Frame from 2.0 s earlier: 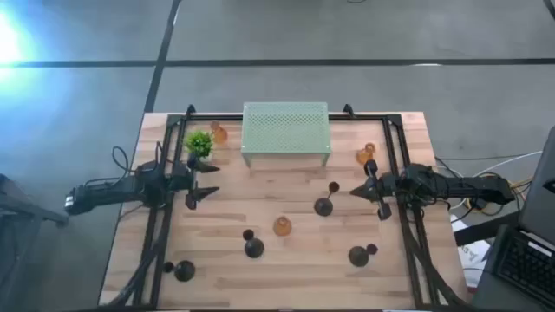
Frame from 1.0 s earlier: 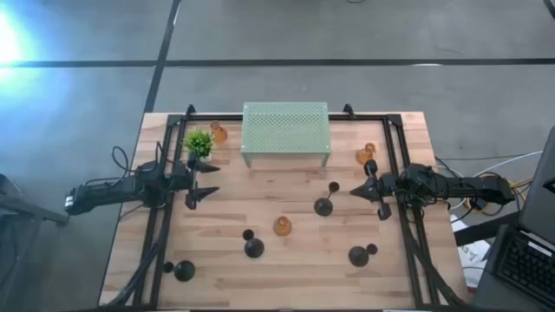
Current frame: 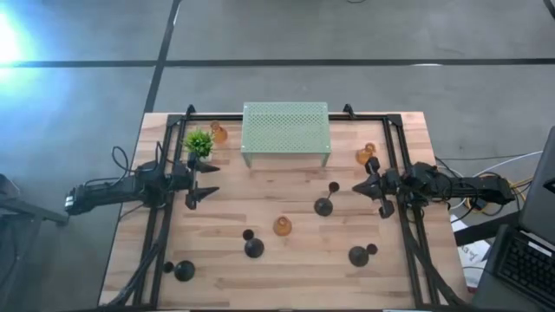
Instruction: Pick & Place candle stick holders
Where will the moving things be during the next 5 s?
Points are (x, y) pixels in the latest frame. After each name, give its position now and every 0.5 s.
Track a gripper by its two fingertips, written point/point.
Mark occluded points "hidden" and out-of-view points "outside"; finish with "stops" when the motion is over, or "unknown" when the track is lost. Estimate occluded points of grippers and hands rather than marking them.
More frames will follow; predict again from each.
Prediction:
robot's left gripper: (221, 171)/(220, 189) (221, 171)/(220, 189) (221, 171)/(220, 189) (221, 171)/(220, 189) (219, 166)/(219, 183) (218, 163)/(218, 181) stops
robot's right gripper: (353, 187)/(353, 187) (357, 178)/(357, 178) (358, 171)/(358, 171) (375, 127)/(375, 127) (378, 157)/(378, 157) (374, 166)/(374, 166) (370, 166)/(372, 165) (362, 166)/(373, 163) (358, 156)/(371, 154) (359, 149)/(371, 148) (360, 149)/(366, 148)

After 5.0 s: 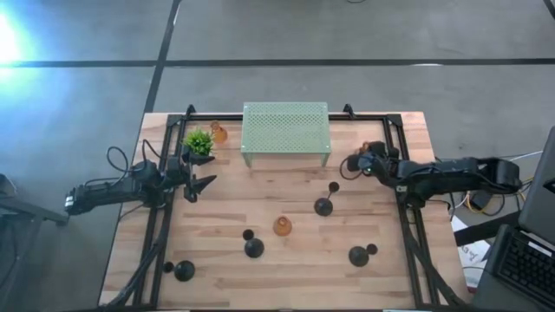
amber glass candle holder: (363, 153) (362, 150) (359, 124) (336, 112) (311, 105) stops
robot's left gripper: (216, 160)/(218, 177) (217, 160)/(219, 177) (217, 160)/(219, 177) (217, 159)/(219, 177) (216, 157)/(219, 174) (216, 158)/(220, 174) (216, 157)/(219, 174) (216, 157)/(219, 174) (216, 157)/(219, 174) (209, 147)/(215, 163) (208, 122)/(219, 137)
robot's right gripper: (360, 149)/(366, 148) (359, 144)/(364, 143) (357, 120)/(362, 118) (331, 108)/(335, 105) (308, 102)/(312, 98) (309, 103)/(313, 99) (311, 102)/(315, 99) (310, 105)/(316, 99) (312, 101)/(320, 93) (332, 104)/(340, 94) (339, 112)/(346, 103)

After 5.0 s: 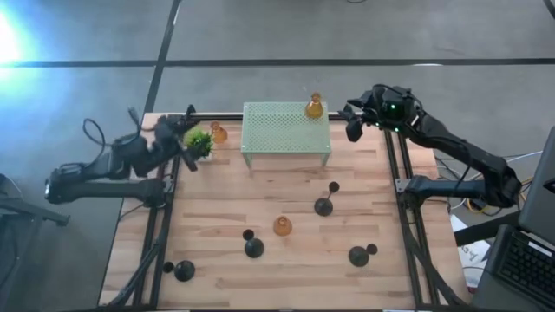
amber glass candle holder: (219, 133) (219, 133) (219, 133) (219, 133) (219, 133) (219, 135) (218, 134) (218, 132) (224, 124) (235, 114) (245, 103)
robot's left gripper: (208, 122)/(219, 137) (205, 89)/(218, 99) (202, 94)/(214, 101) (209, 108)/(220, 114) (204, 117)/(215, 123) (206, 123)/(216, 128) (216, 125)/(220, 127) (216, 126)/(217, 127) (213, 115)/(215, 116) (226, 92)/(227, 93) (239, 95)/(240, 96)
robot's right gripper: (339, 112)/(346, 103) (337, 120)/(344, 110) (341, 124)/(348, 115) (342, 130)/(349, 121) (342, 131)/(349, 122) (341, 127)/(347, 118) (341, 127)/(347, 118) (341, 127)/(347, 118) (341, 127)/(347, 118) (340, 125)/(346, 116) (339, 122)/(345, 113)

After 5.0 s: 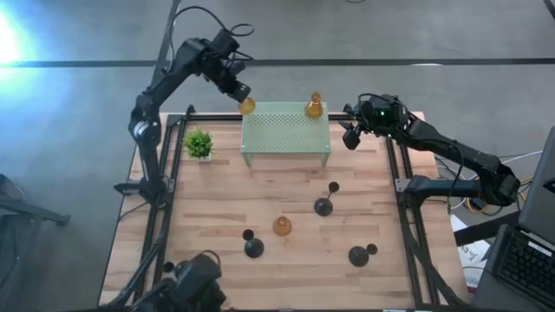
amber glass candle holder: (245, 103) (253, 103) (257, 106) stops
robot's left gripper: (239, 95)/(240, 96) (248, 99)/(250, 100) (252, 98)/(254, 99) (253, 97)/(254, 98) (253, 96)/(255, 98) (253, 96)/(256, 98) (253, 95)/(257, 98) (252, 90)/(256, 93) (238, 81)/(242, 85) (235, 121)/(236, 128) (254, 172)/(253, 179)

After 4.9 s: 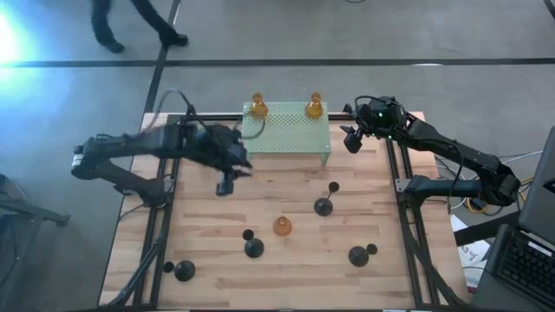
amber glass candle holder: (282, 226) (282, 226) (282, 226) (282, 226) (282, 226) (282, 227) (283, 228) (283, 229) (283, 229) (284, 228) (288, 194)
robot's left gripper: (252, 166)/(252, 174) (258, 193)/(256, 200) (264, 197)/(262, 203) (274, 203)/(272, 211) (278, 215)/(271, 227) (284, 216)/(276, 228) (289, 222)/(281, 234) (291, 224)/(283, 235) (290, 226)/(284, 234) (291, 224)/(287, 231) (298, 211)/(296, 218)

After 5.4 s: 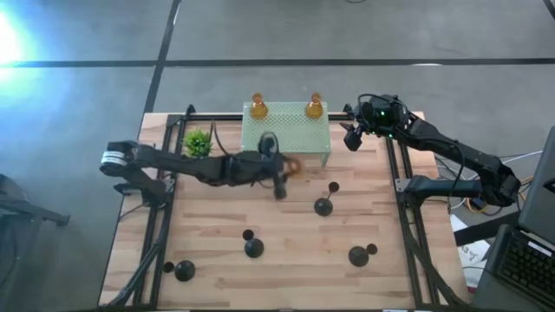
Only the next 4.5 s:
amber glass candle holder: (292, 166) (287, 122) (289, 118) (288, 113) (287, 109) (289, 113) stops
robot's left gripper: (298, 156)/(300, 164) (285, 111)/(292, 116) (287, 106)/(293, 110) (285, 103)/(291, 106) (286, 99)/(292, 103) (284, 101)/(293, 107) (286, 101)/(296, 108) (275, 89)/(285, 98) (260, 110)/(267, 120) (248, 129)/(249, 131)
robot's right gripper: (340, 123)/(346, 114) (341, 123)/(347, 113) (341, 123)/(347, 113) (341, 123)/(347, 113) (341, 123)/(347, 113) (341, 123)/(347, 113) (341, 123)/(347, 113) (341, 123)/(347, 113) (325, 133)/(328, 125) (310, 131)/(310, 130)

